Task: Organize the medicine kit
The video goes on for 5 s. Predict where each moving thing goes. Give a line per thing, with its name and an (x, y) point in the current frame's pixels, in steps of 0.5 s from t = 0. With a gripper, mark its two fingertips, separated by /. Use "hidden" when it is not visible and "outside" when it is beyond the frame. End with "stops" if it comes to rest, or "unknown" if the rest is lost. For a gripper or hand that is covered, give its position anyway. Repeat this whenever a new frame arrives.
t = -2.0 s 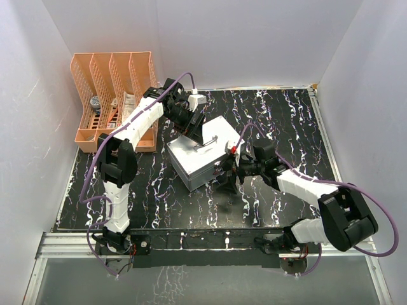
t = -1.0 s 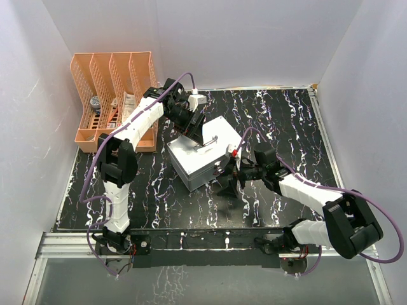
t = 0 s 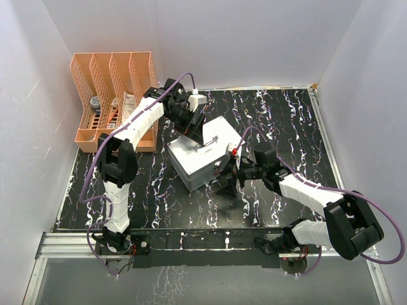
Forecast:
robot's right gripper: (215, 192)/(219, 174) (214, 188)/(219, 170) (214, 187)/(218, 169) (213, 186)/(218, 169) (212, 182)/(216, 169) (211, 181)/(214, 170) (213, 179)/(216, 168) (213, 178)/(218, 166) (214, 176)/(219, 165) (219, 171)/(225, 160) (222, 167)/(228, 157)

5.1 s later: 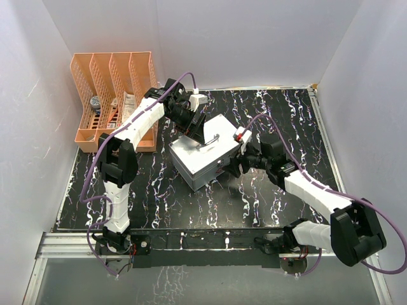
silver metal medicine case: (207, 151) (207, 151) (207, 151) (207, 151) (207, 151) (208, 151) (208, 151) (208, 151) (210, 150) (215, 146) (219, 143)
robot's left gripper: (193, 138)/(204, 144) (193, 137)/(204, 144) (189, 128)/(203, 137) (167, 130)/(177, 135) (162, 154)/(162, 154) (169, 149)/(170, 150) (177, 140)/(178, 140) (162, 147)/(162, 147) (170, 157)/(171, 157) (176, 154)/(177, 155) (183, 137)/(184, 138)
robot's right gripper: (222, 167)/(229, 157) (230, 156)/(239, 147) (257, 135)/(263, 132) (258, 130)/(259, 130) (251, 131)/(252, 130) (246, 131)/(247, 131) (247, 132)/(248, 132) (248, 137)/(248, 136) (247, 137)/(247, 137) (247, 137)/(247, 137) (250, 138)/(251, 138)

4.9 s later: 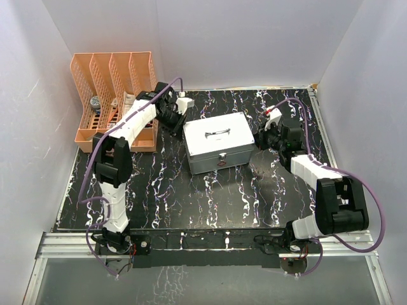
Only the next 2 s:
robot's left gripper: (182, 140)/(182, 141) (185, 135)/(186, 135) (175, 135)/(189, 142) (163, 127)/(180, 136) (152, 130)/(171, 137)
robot's right gripper: (249, 137)/(250, 136) (251, 141)/(252, 141) (257, 138)/(261, 137) (266, 128)/(287, 126) (278, 125)/(299, 127)

